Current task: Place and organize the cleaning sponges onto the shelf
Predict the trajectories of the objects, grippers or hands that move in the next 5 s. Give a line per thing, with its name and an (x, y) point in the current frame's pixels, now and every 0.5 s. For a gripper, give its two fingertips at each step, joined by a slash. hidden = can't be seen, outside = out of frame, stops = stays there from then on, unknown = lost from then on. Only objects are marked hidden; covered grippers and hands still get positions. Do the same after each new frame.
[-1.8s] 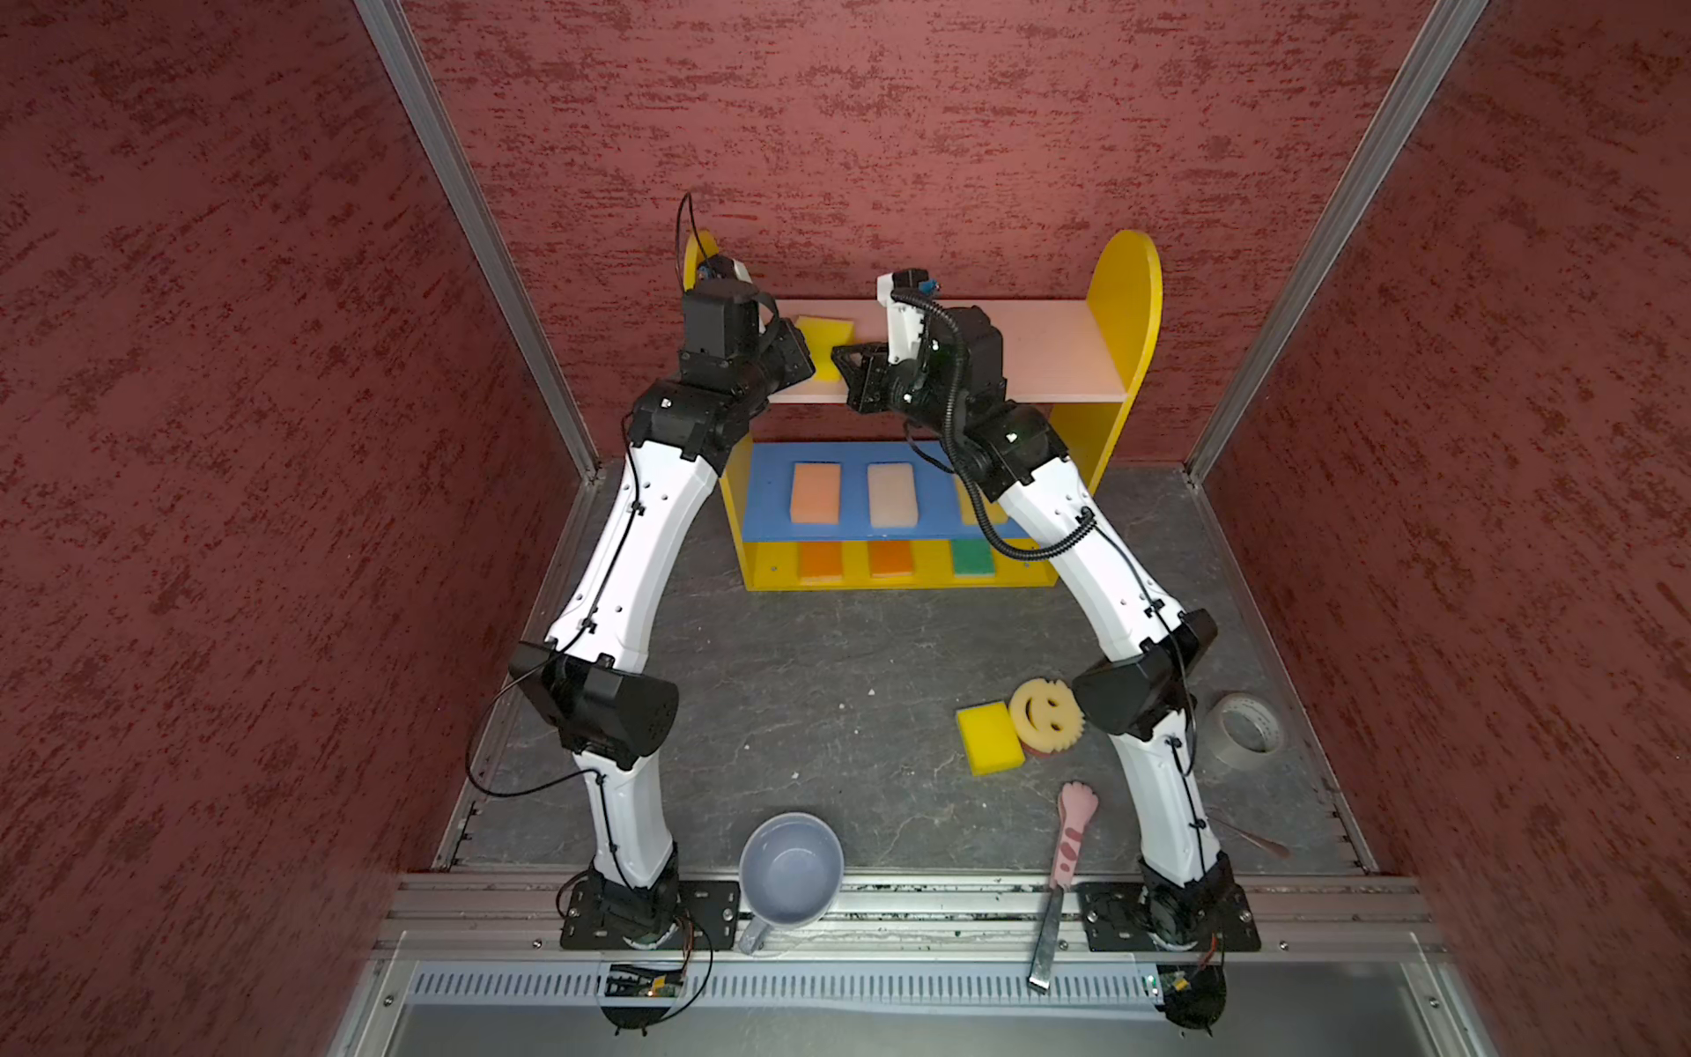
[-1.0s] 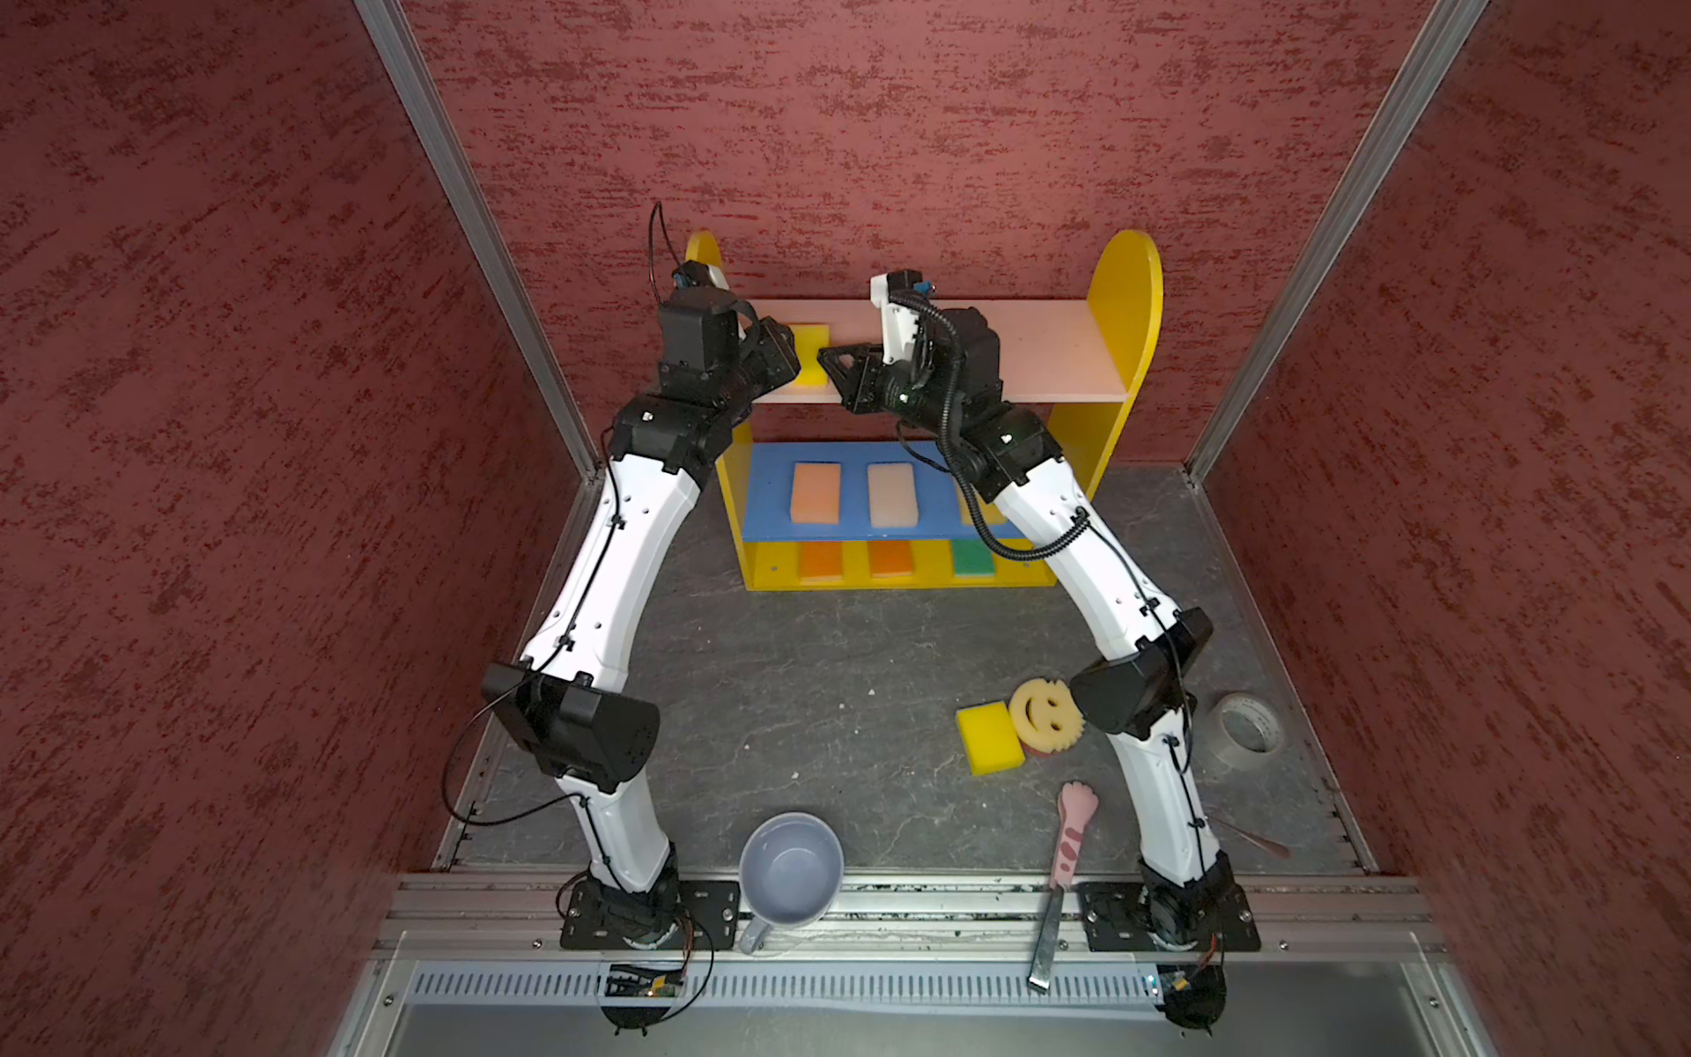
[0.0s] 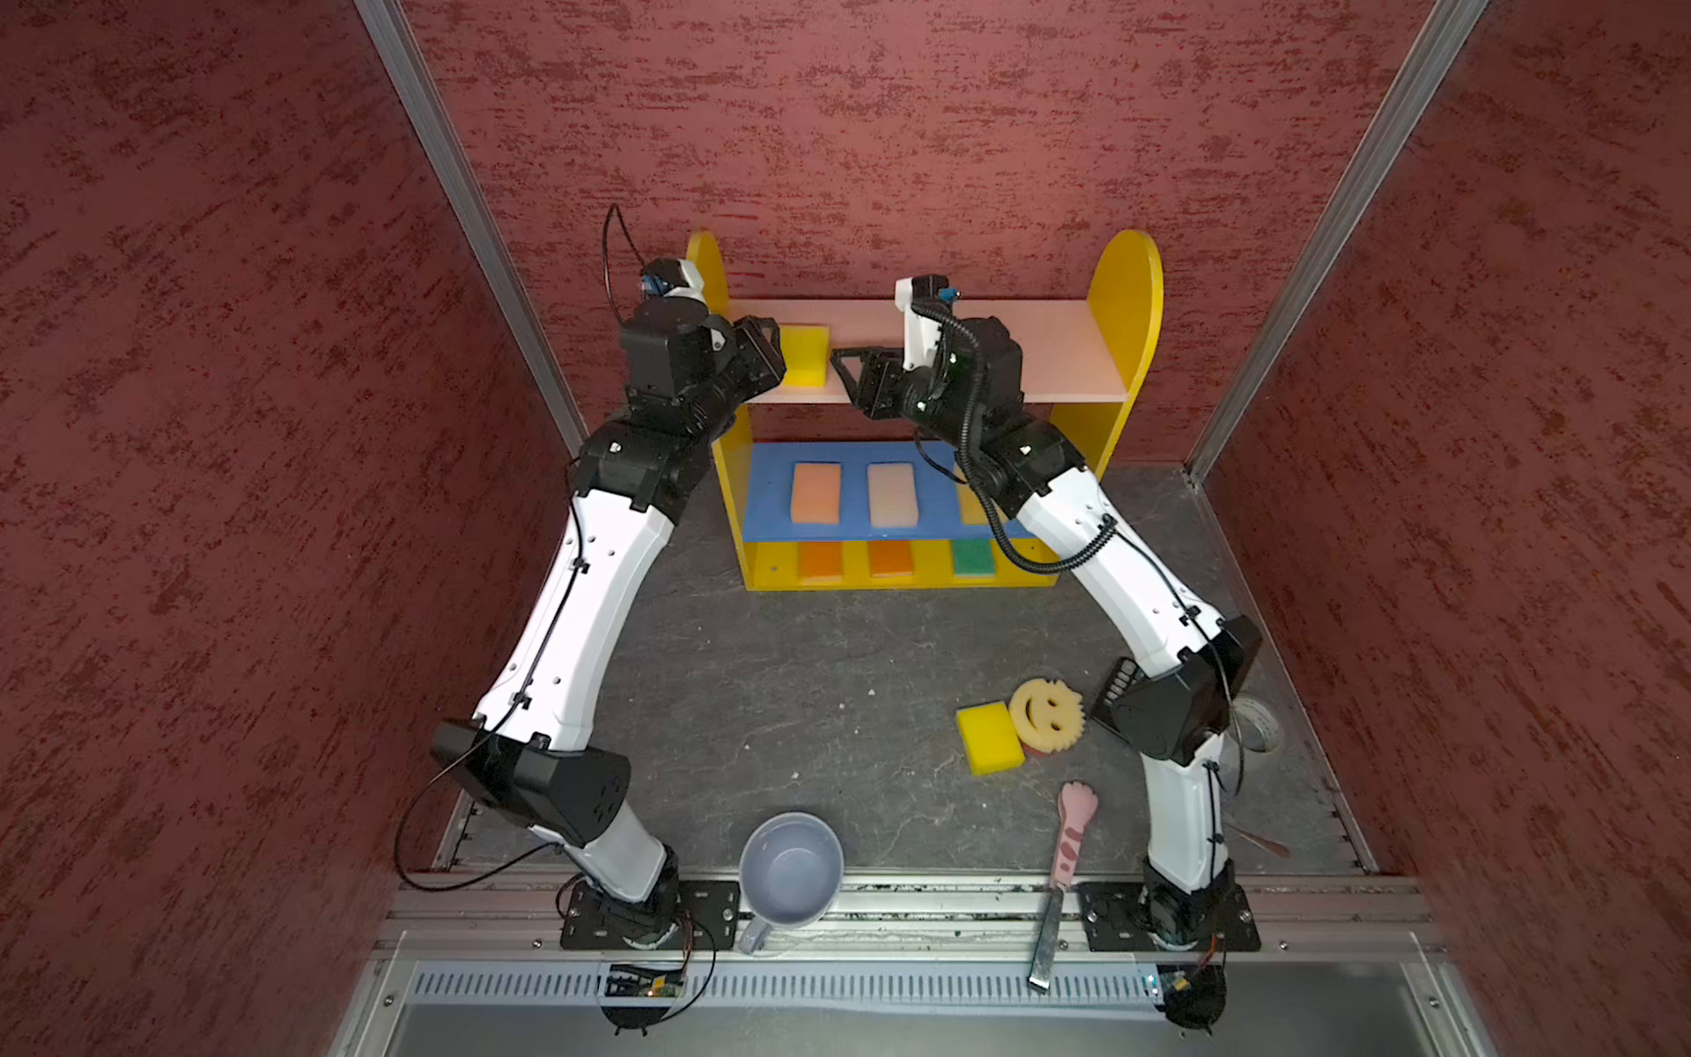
robot's left gripper: (744, 339)/(773, 324) (769, 362)/(780, 356) (798, 370)/(807, 365) (780, 366)/(806, 355) (753, 354)/(792, 337) (762, 354)/(800, 336) (771, 353)/(809, 336) (773, 354)/(810, 337) (773, 357)/(810, 339) (767, 371)/(806, 354) (710, 417)/(752, 401)
robot's right gripper: (838, 352)/(864, 353) (895, 431)/(895, 431) (901, 464)/(901, 464) (901, 469)/(901, 469) (901, 480)/(901, 480) (903, 482)/(903, 482) (904, 484)/(904, 484) (904, 484)/(904, 484) (905, 483)/(905, 483) (911, 498)/(911, 498) (946, 567)/(951, 568)

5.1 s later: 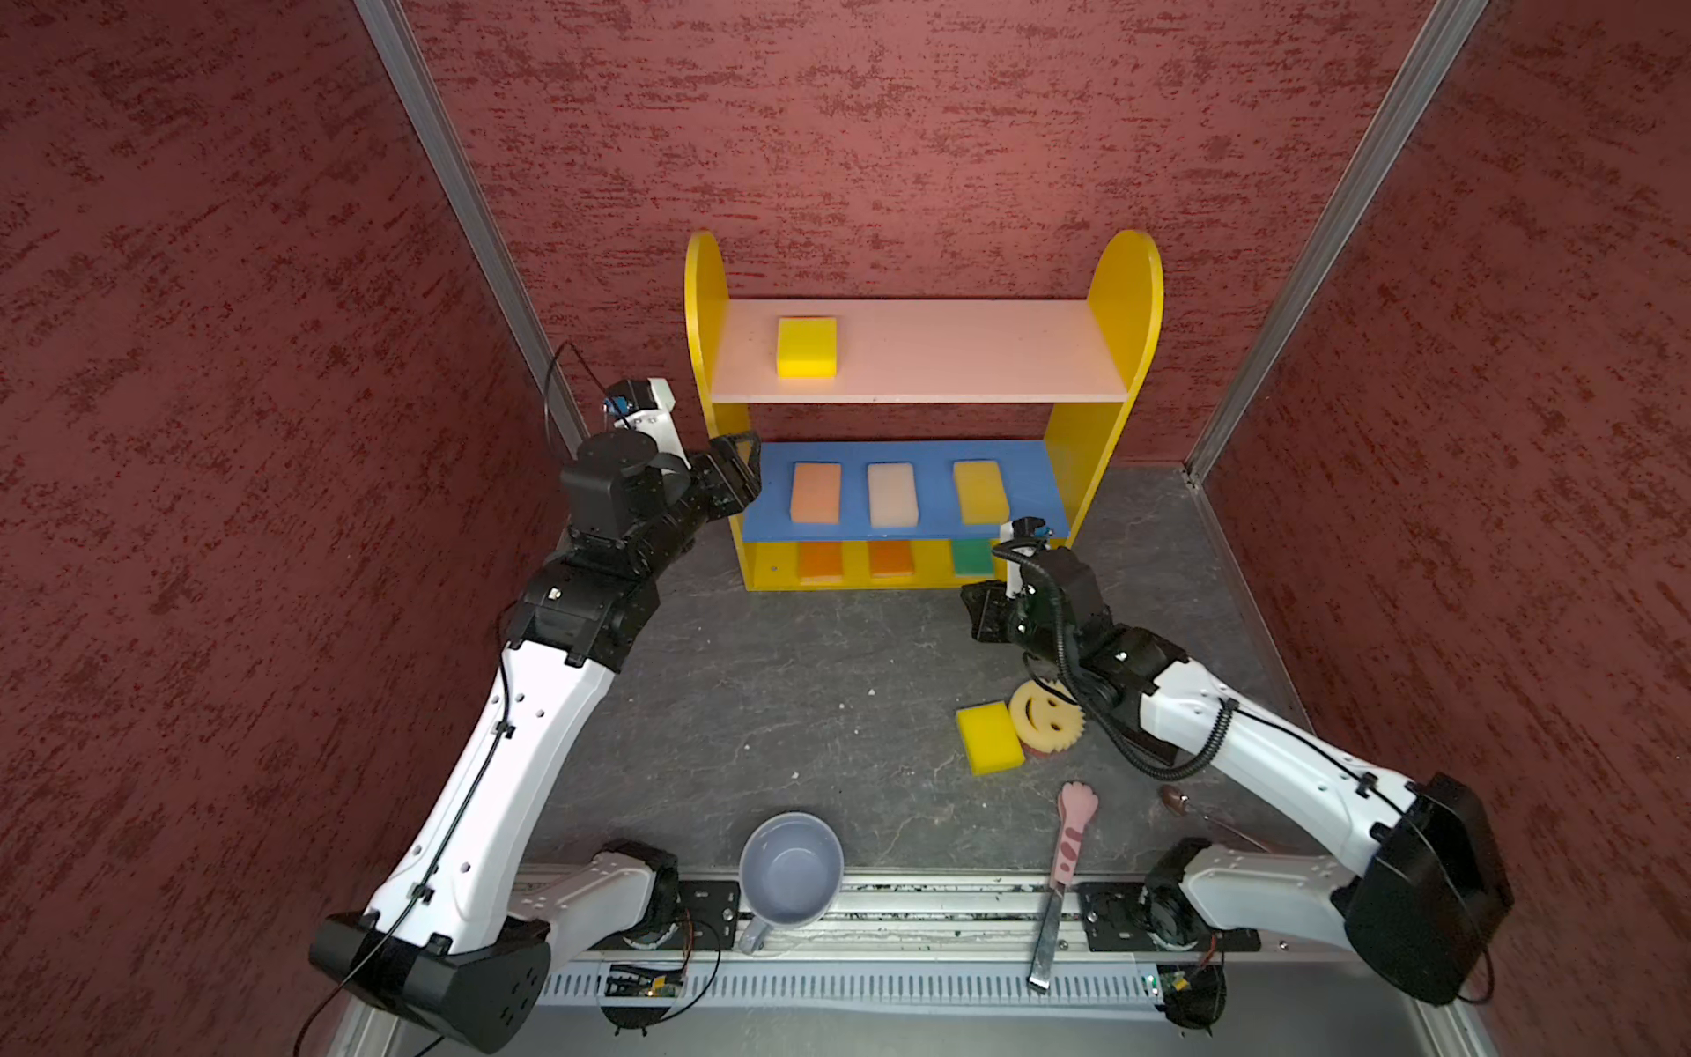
yellow square sponge: (988, 737) (988, 737) (932, 719) (875, 701) (861, 696) (861, 626) (873, 477) (896, 361) (905, 340) stops
robot's left gripper: (715, 450)/(756, 435) (748, 572)/(786, 559) (759, 587)/(794, 573) (769, 595)/(804, 580) (788, 632)/(822, 617) (787, 613)/(822, 599) (739, 562)/(778, 548) (713, 576)/(753, 559) stops
robot's right gripper: (959, 592)/(969, 593) (996, 727)/(999, 727) (877, 707)/(879, 707) (866, 649)/(885, 646) (875, 695)/(895, 694) (866, 658)/(866, 658) (917, 444)/(917, 444) (927, 335)/(927, 335) (924, 346)/(924, 346) (929, 347)/(929, 347) (941, 345)/(941, 345)

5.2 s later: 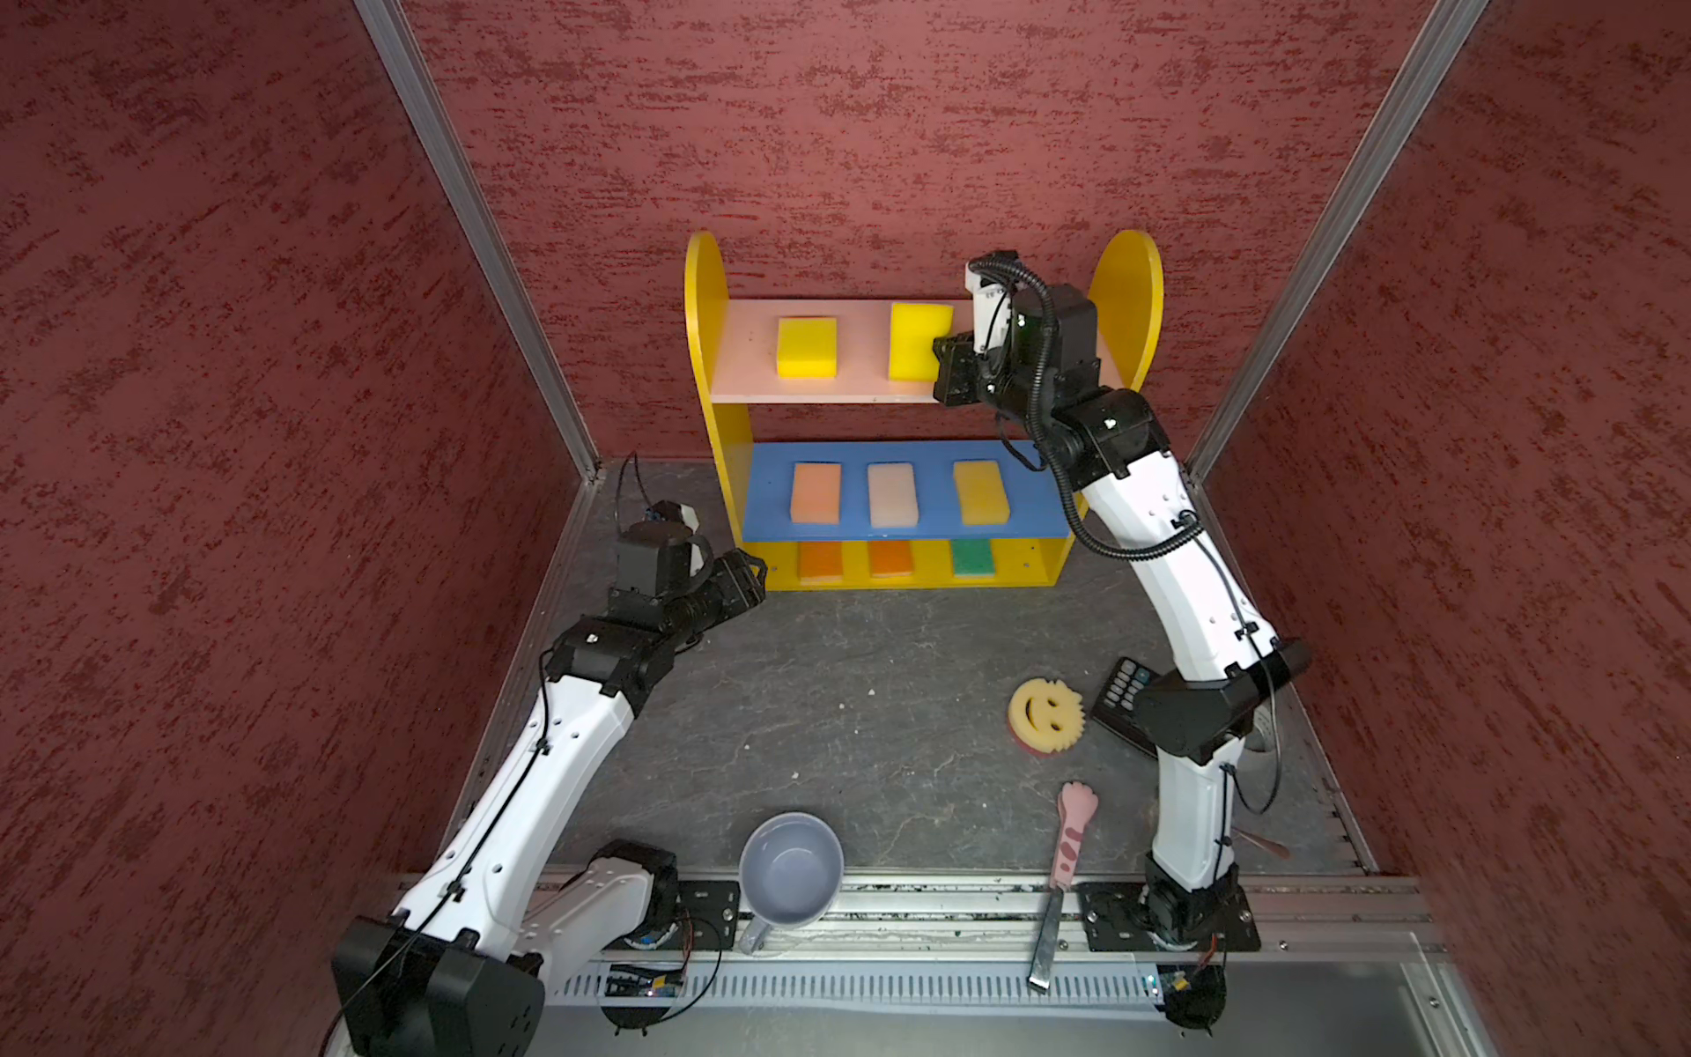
robot's right gripper: (939, 343)/(939, 343) (934, 349)/(934, 349) (922, 353)/(946, 351) (921, 349)/(959, 347) (928, 342)/(976, 340) (938, 340)/(980, 339) (927, 371)/(960, 370) (930, 352)/(948, 350) (925, 359)/(946, 357) (917, 357)/(927, 355) (908, 355)/(931, 348)

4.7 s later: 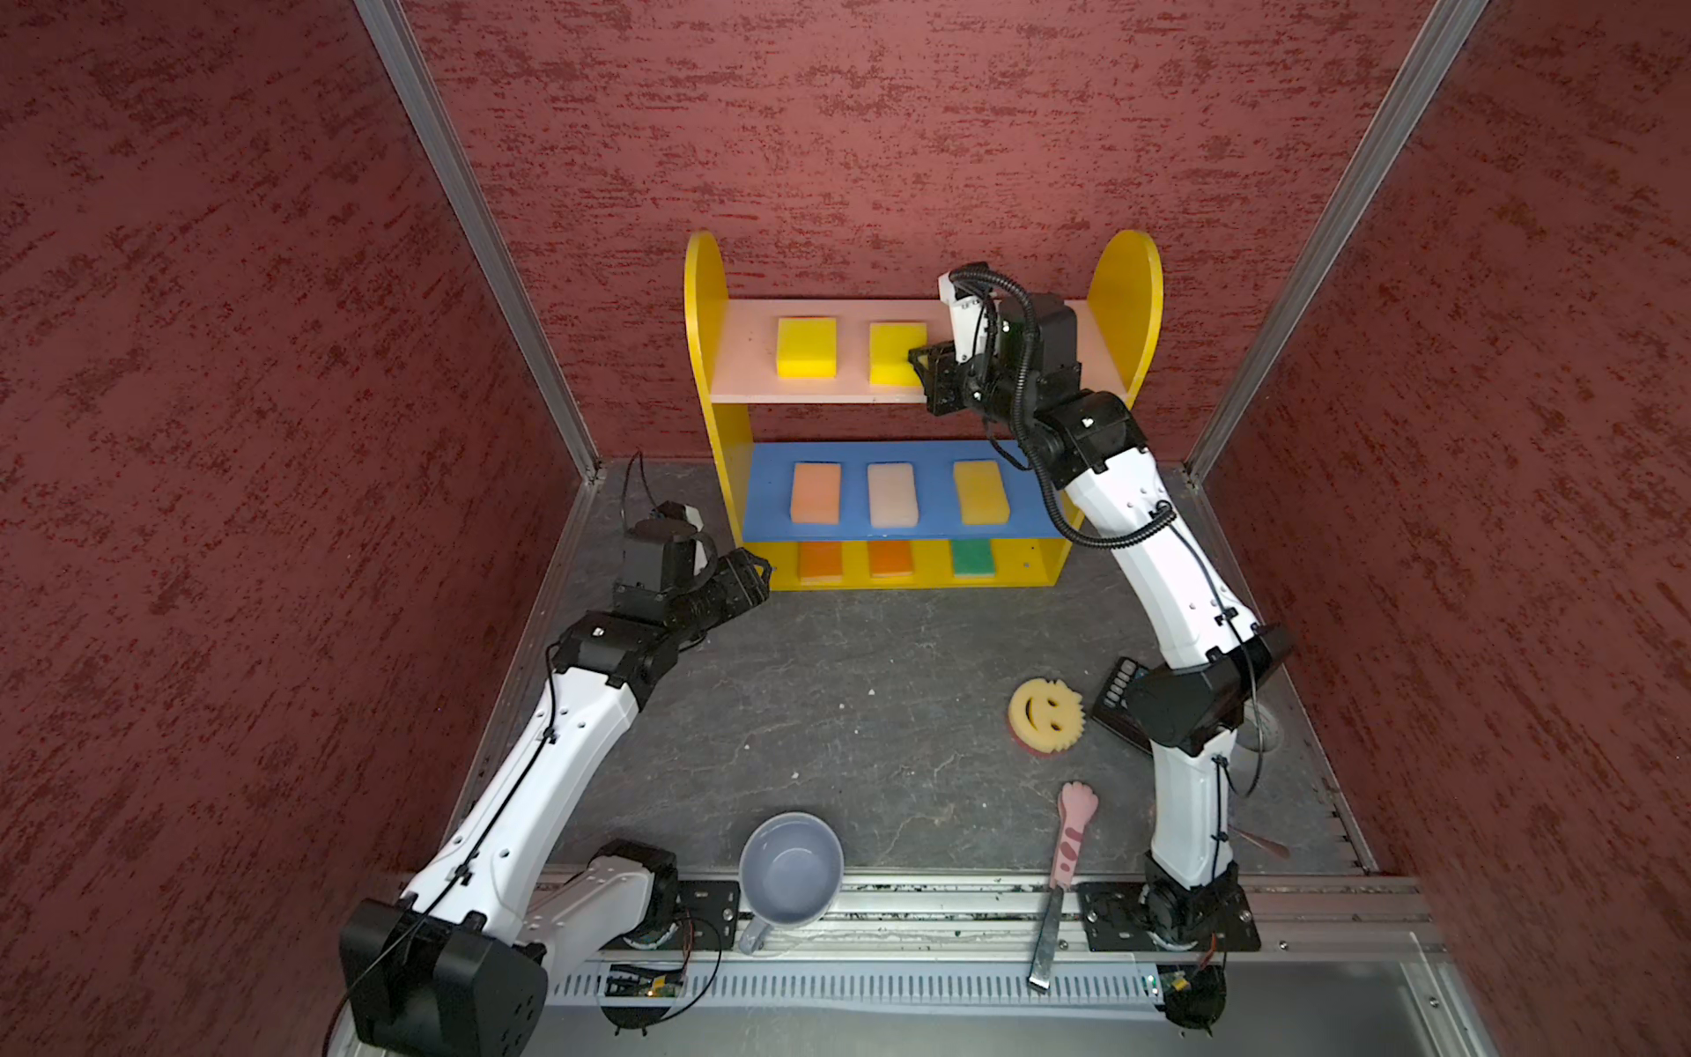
round smiley face sponge: (1046, 713) (1046, 713) (1046, 713) (1046, 713) (1046, 713) (1046, 713) (1046, 713) (1046, 713) (1046, 713) (1034, 710) (961, 705)
robot's left gripper: (729, 586)/(767, 566) (734, 585)/(772, 565) (739, 585)/(777, 565) (739, 585)/(777, 565) (738, 588)/(777, 568) (738, 589)/(777, 568) (738, 589)/(777, 568) (735, 584)/(774, 564) (749, 602)/(788, 584) (761, 606)/(799, 588) (762, 610)/(800, 591)
robot's right gripper: (914, 354)/(924, 352) (909, 354)/(933, 347) (922, 343)/(947, 337) (914, 363)/(934, 358) (914, 369)/(928, 367) (917, 368)/(932, 366) (916, 369)/(934, 367) (956, 378)/(976, 375) (1047, 549)/(1074, 549) (1040, 692)/(1066, 695) (953, 685)/(973, 689)

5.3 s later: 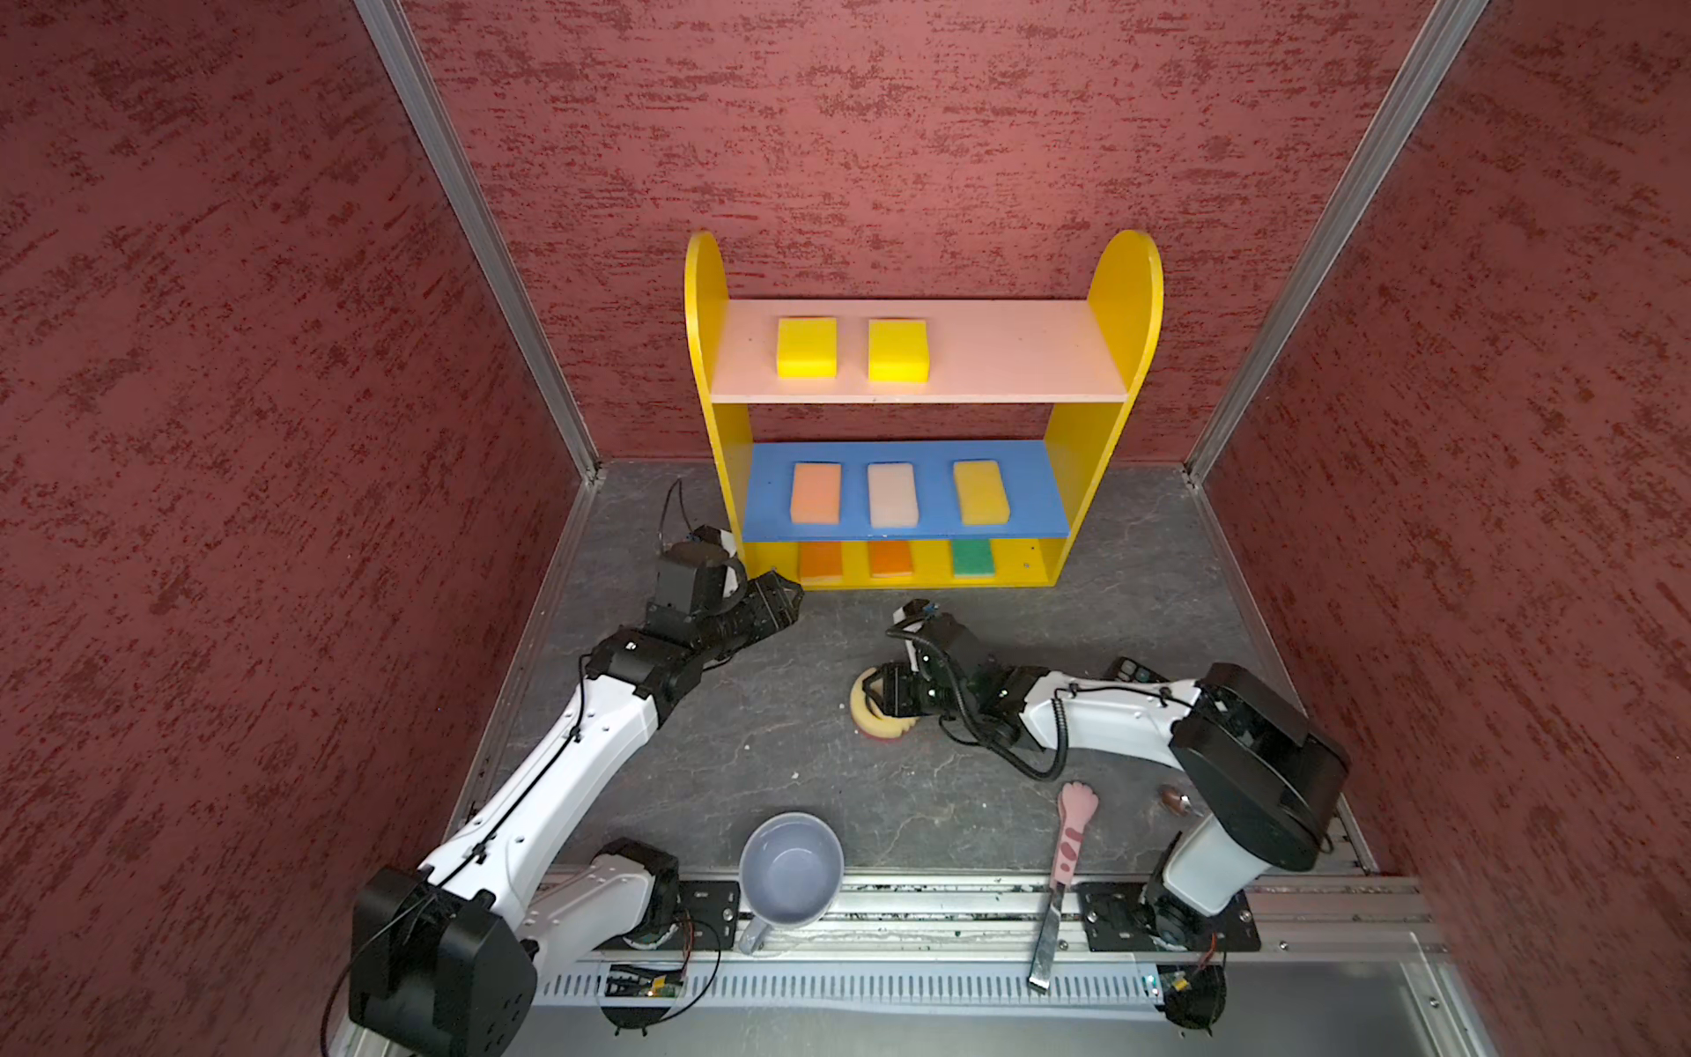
round smiley face sponge: (885, 700) (861, 704) (858, 701) (860, 683) (894, 587) (950, 476) (979, 438) (964, 485) (934, 576) (904, 668) (896, 692)
robot's left gripper: (763, 610)/(801, 590) (766, 623)/(802, 604) (807, 673)/(841, 657) (804, 646)/(838, 629) (730, 607)/(767, 586) (711, 614)/(747, 590) (721, 588)/(759, 569) (750, 563)/(790, 551) (755, 575)/(793, 563) stops
robot's right gripper: (866, 685)/(888, 685) (881, 654)/(911, 649) (879, 701)/(902, 699) (884, 696)/(884, 696) (912, 593)/(912, 593) (994, 453)/(994, 453) (1023, 434)/(1023, 434) (977, 518)/(977, 518) (935, 655)/(935, 655) (920, 692)/(937, 696) (923, 615)/(949, 617)

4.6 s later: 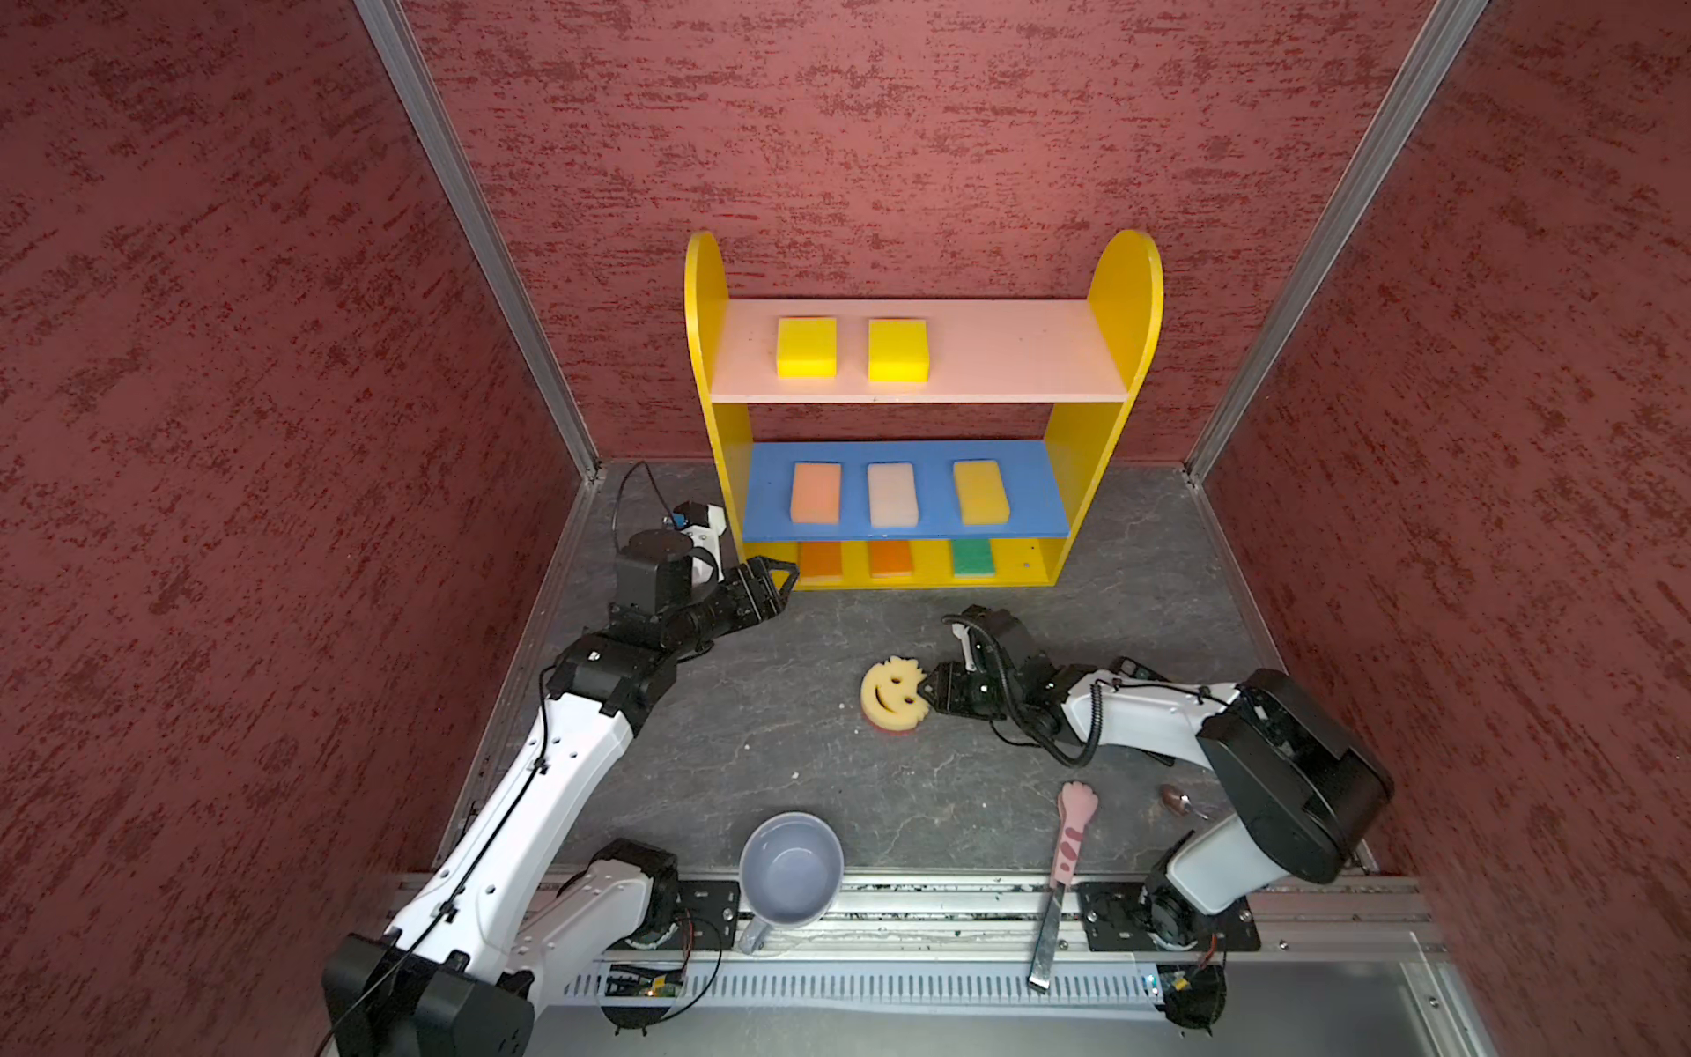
robot's left gripper: (758, 583)/(796, 570) (750, 584)/(788, 569) (727, 590)/(766, 574) (708, 603)/(750, 585) (703, 607)/(747, 587) (698, 607)/(742, 586) (697, 610)/(740, 588) (707, 610)/(749, 587) stops
robot's right gripper: (918, 690)/(940, 695) (926, 561)/(955, 561) (944, 361)/(974, 360) (916, 353)/(951, 356) (928, 348)/(954, 354) (916, 349)/(928, 353) (923, 349)/(923, 349) (946, 337)/(946, 337) (939, 351)/(939, 351) (944, 352)/(944, 352) (947, 348)/(955, 351)

